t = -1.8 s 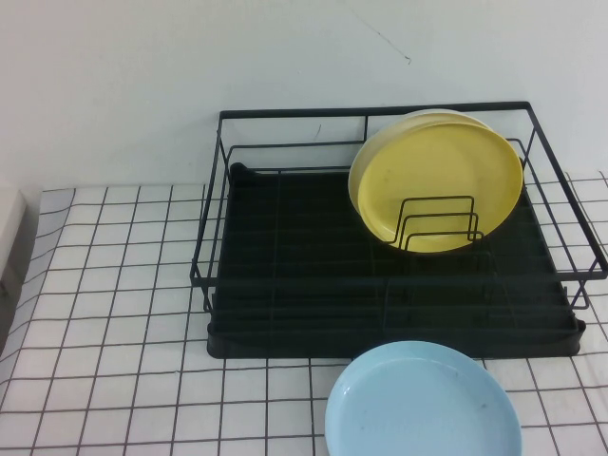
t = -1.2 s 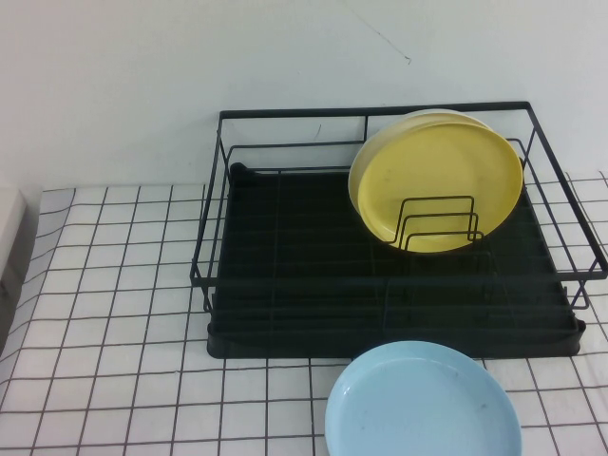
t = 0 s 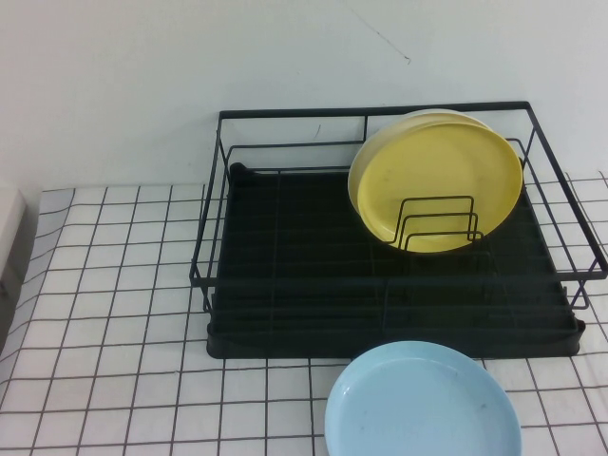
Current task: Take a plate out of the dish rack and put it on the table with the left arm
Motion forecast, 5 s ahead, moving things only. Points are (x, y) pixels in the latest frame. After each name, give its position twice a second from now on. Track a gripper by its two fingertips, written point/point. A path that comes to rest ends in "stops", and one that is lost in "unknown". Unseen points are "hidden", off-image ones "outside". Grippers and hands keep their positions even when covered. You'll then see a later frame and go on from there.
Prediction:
yellow plate: (440, 187) (440, 187) (440, 187) (440, 187) (440, 187) (446, 168) (460, 118) (486, 43) (484, 113) (450, 324) (435, 384)
robot's left gripper: outside outside (112, 101)/(112, 101) (299, 114)/(300, 115) (377, 145)/(392, 169) (386, 142)/(399, 158) (407, 123)/(410, 126) outside (427, 55)/(432, 57) (368, 287)/(372, 289) (369, 348)/(374, 350)

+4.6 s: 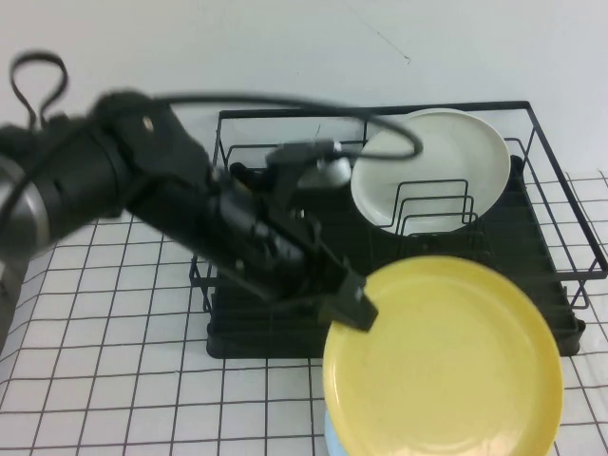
yellow plate: (443, 366) (433, 389) (425, 404) (421, 410) (423, 417) (424, 424) stops
robot's left gripper: (365, 319)/(369, 321) (366, 345)/(370, 346) (359, 375)/(364, 376) (342, 365)/(379, 379) (342, 328)/(355, 334) (272, 162)/(273, 163) (225, 96)/(225, 96) (81, 75)/(81, 75) outside (23, 447)/(23, 447) (12, 450)/(12, 450)

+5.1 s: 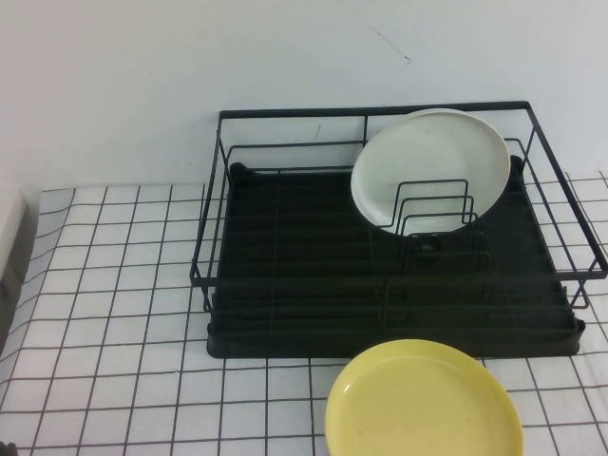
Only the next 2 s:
robot's left gripper: (2, 454)/(2, 454) outside outside stops

